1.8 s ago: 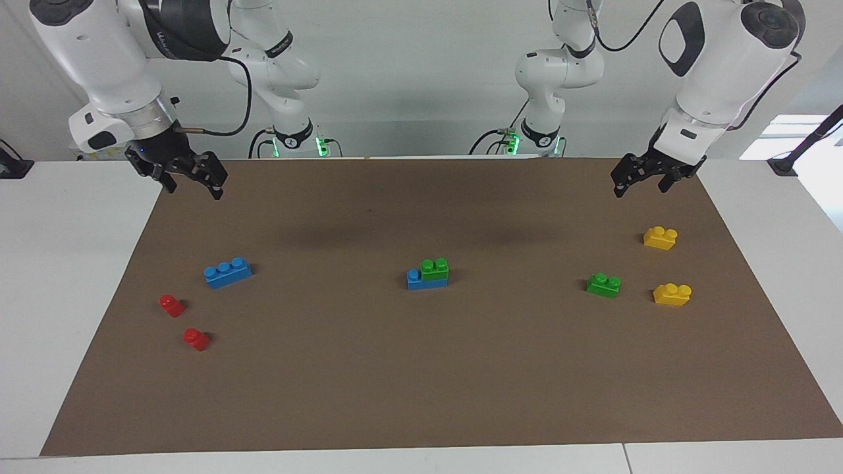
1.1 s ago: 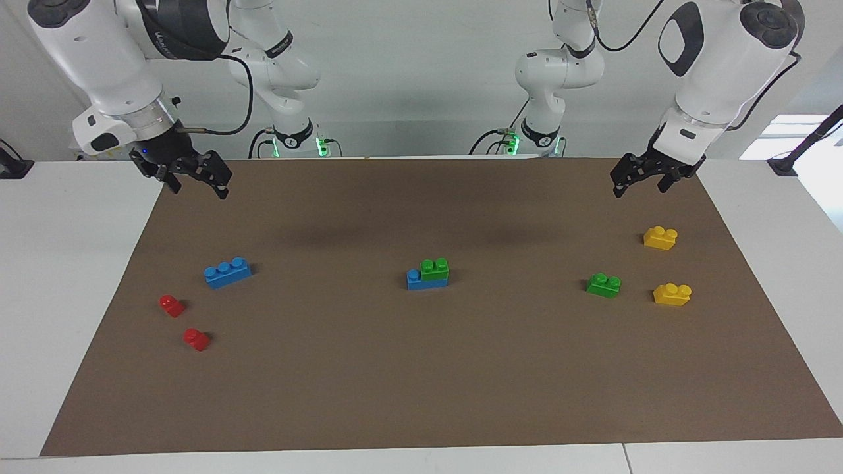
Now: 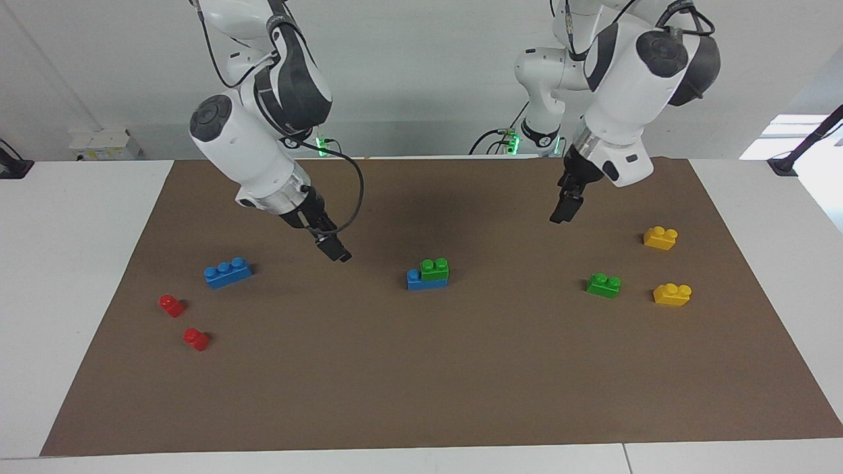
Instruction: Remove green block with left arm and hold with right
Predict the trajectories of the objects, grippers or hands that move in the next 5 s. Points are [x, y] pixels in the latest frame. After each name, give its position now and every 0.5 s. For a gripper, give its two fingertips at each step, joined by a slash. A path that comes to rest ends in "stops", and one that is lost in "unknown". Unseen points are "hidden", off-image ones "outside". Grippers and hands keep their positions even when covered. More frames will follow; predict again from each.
green block: [435, 270] [435, 270] [435, 270] [433, 270] [432, 270] [431, 270] [431, 270] [430, 270] [429, 269] [439, 248] [465, 234]
long blue block: [427, 279] [427, 279] [427, 279] [426, 279] [425, 279] [424, 279] [424, 279] [426, 279] [427, 279] [427, 279] [406, 282]
robot's left gripper: [558, 220]/[564, 188] [497, 259]/[483, 224] [454, 270]/[437, 239] [449, 283]/[433, 254] [447, 283]/[431, 255] [443, 283]/[429, 255] [443, 284]/[428, 256] [442, 283]/[429, 258] [436, 280]/[431, 268] [437, 270]/[432, 259] [483, 235]/[479, 224]
robot's right gripper: [333, 231]/[346, 257] [373, 240]/[380, 269] [386, 247]/[392, 276] [398, 257]/[402, 288] [405, 258]/[408, 289] [410, 261]/[412, 291] [410, 270]/[411, 295] [411, 279]/[411, 290] stops

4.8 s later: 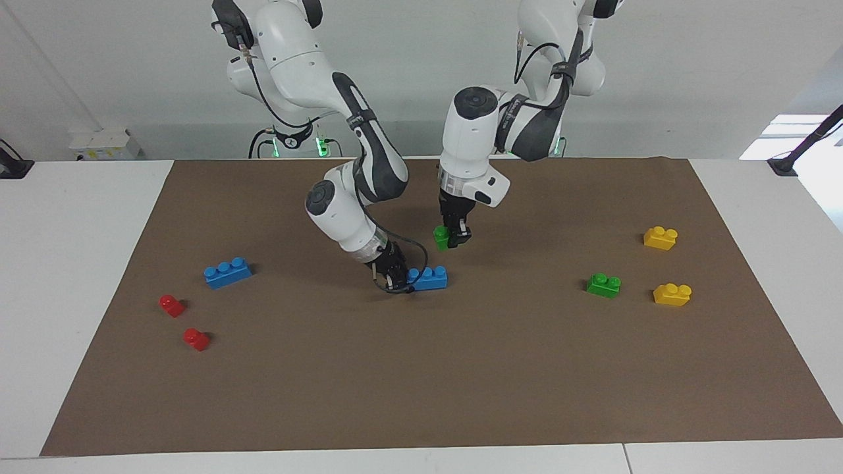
green block: [445, 237] [488, 231] [531, 225] [574, 220] [610, 215] stops
long blue block: [427, 279] [383, 285] [339, 291] [295, 297] [259, 303] stops
robot's left gripper: [451, 248]/[447, 237] [533, 230]/[531, 218] [597, 227]/[600, 216] [597, 227]/[600, 216] [608, 226]/[612, 216] stops
robot's right gripper: [410, 280]/[411, 291] [358, 277]/[359, 289] [253, 284]/[252, 296] [240, 292]/[240, 303] [246, 307]/[246, 319] [246, 308]/[246, 322] [232, 298]/[232, 327] [186, 268]/[209, 285] [203, 212]/[247, 212] [209, 181]/[256, 179] [192, 182]/[239, 181]

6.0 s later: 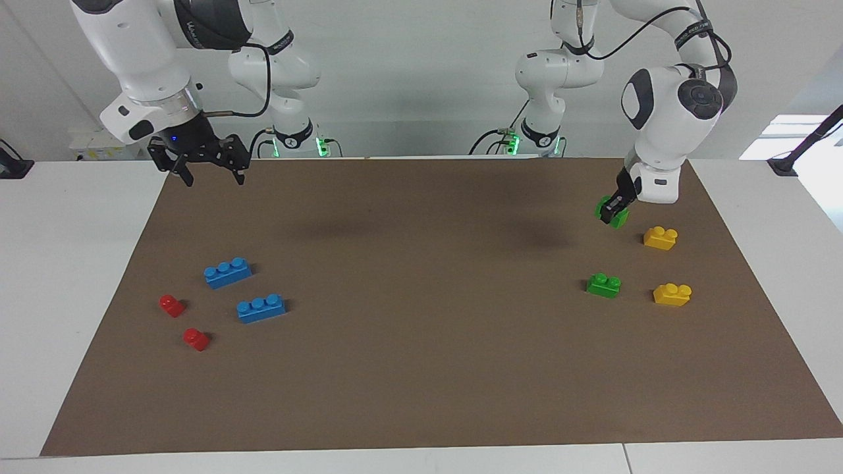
green block: [613, 212] [613, 212] [613, 212] [614, 209] [618, 200] [612, 211] [597, 234] [591, 244] stops
robot's left gripper: [606, 221]/[615, 214] [606, 220]/[615, 213] [606, 220]/[615, 213] [604, 213]/[616, 208] [601, 202]/[613, 198] [603, 211]/[616, 211] [587, 235]/[600, 235] [577, 248]/[594, 247] [594, 222]/[630, 222] [618, 183]/[659, 182] [628, 212]/[670, 211]

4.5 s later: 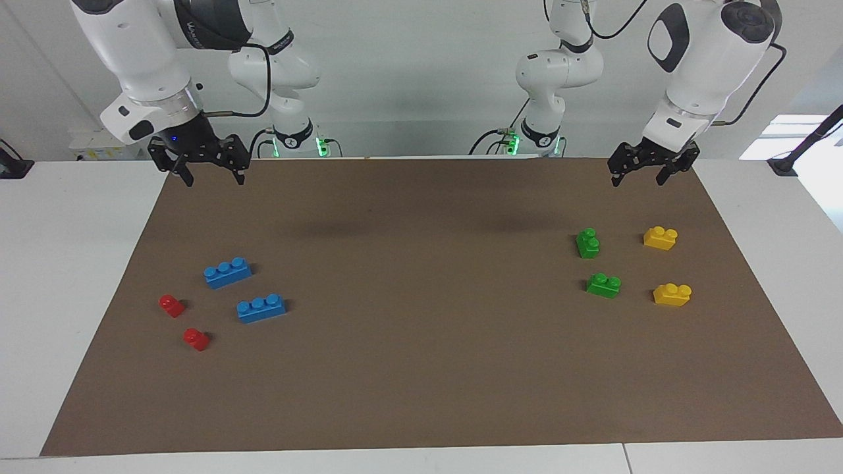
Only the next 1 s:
robot's left gripper: [618, 183]/[659, 182] [628, 212]/[670, 211] [623, 194]/[665, 194]

